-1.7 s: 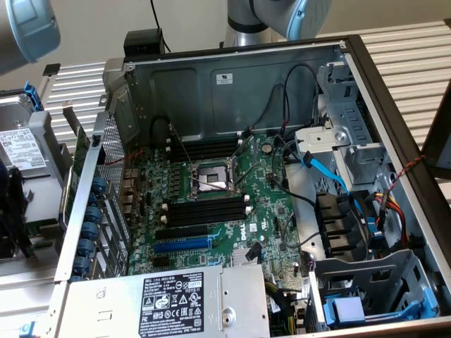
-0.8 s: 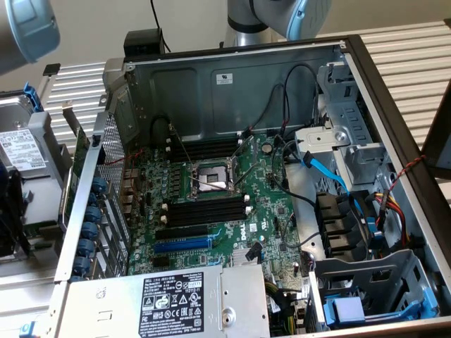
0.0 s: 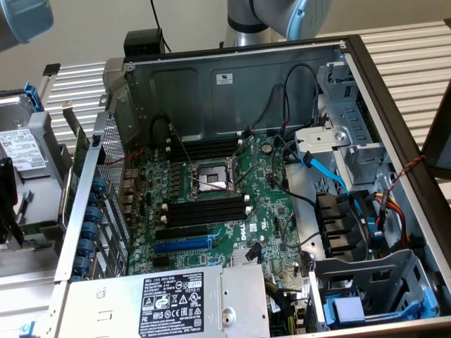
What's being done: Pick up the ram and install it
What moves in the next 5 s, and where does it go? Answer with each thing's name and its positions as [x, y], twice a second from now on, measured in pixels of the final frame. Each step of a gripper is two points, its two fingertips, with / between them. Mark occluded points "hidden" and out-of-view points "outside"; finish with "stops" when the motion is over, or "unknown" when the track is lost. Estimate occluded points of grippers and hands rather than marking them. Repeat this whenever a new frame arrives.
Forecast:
green RAM stick: [6, 244] [2, 234] [0, 222] [0, 208] [0, 193] [0, 178] [0, 162] [0, 147] [0, 133] [0, 126] [5, 120]
black robot gripper: [16, 244]/[17, 240] [9, 234]/[11, 230] [6, 228]/[7, 224] outside outside outside outside outside outside [0, 120]/[1, 115] [7, 118]/[9, 114]

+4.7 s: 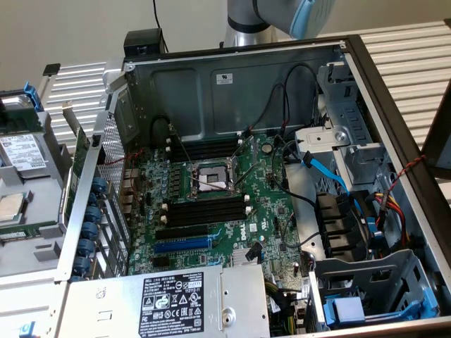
green RAM stick: [0, 123] [8, 118] [16, 113] [25, 108] [35, 107] [46, 105] [56, 103] [70, 101] [86, 98] [102, 96] [120, 94]
black robot gripper: [0, 120]/[1, 115] [12, 117]/[14, 112] [25, 114]/[26, 109] [37, 111]/[39, 106] [48, 109]/[50, 104] [59, 108]/[60, 103] [70, 106]/[71, 101] [83, 103]/[85, 98] [99, 100]/[100, 95] [115, 97]/[116, 92] [132, 95]/[133, 90]

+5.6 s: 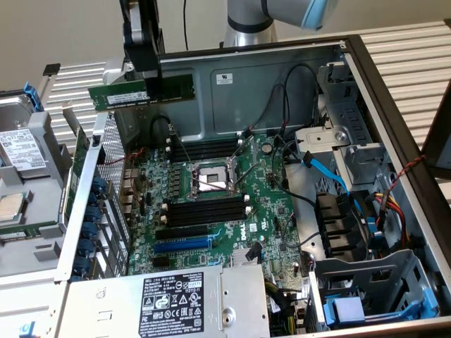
green RAM stick: [142, 92] [160, 94] [174, 97] [180, 103] [187, 107] [193, 109] [197, 111] [200, 113] [198, 117] [197, 122] [196, 126]
black robot gripper: [155, 94]/[156, 89] [173, 96]/[173, 91] [187, 98]/[187, 93] [194, 104]/[194, 99] [200, 109]/[200, 104] [206, 111]/[206, 106] [211, 113]/[211, 108] [214, 115]/[214, 110] [212, 120]/[212, 115] [210, 125]/[210, 120] [209, 129]/[209, 124]

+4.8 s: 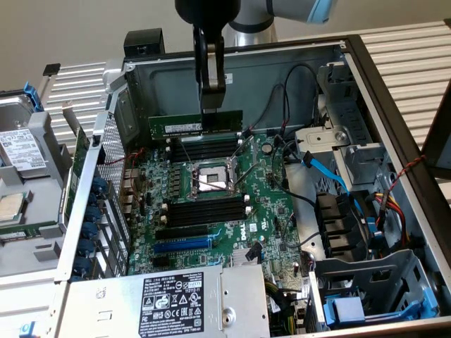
green RAM stick: [196, 125] [195, 129] [195, 132] [197, 132] [199, 133] [201, 135] [202, 141] [204, 146] [203, 149] [203, 152] [203, 155]
black robot gripper: [209, 127]/[209, 123] [208, 132]/[208, 127] [208, 134]/[208, 130] [210, 134]/[210, 130] [212, 134]/[212, 130] [213, 137]/[213, 132] [214, 143]/[214, 138] [214, 148]/[214, 143] [214, 151]/[214, 146] [214, 155]/[214, 150] [214, 158]/[214, 153]

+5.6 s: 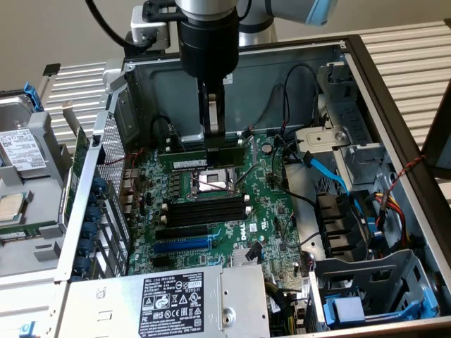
green RAM stick: [202, 159] [203, 166] [203, 172] [204, 179] [205, 186] [204, 191] [205, 192] [205, 193] [205, 195] stops
black robot gripper: [214, 162]/[214, 157] [214, 168]/[214, 163] [215, 174]/[215, 170] [215, 181]/[215, 176] [216, 187]/[216, 182] [216, 192]/[216, 187] [217, 194]/[217, 189] [217, 196]/[217, 191] [217, 197]/[217, 192] stops

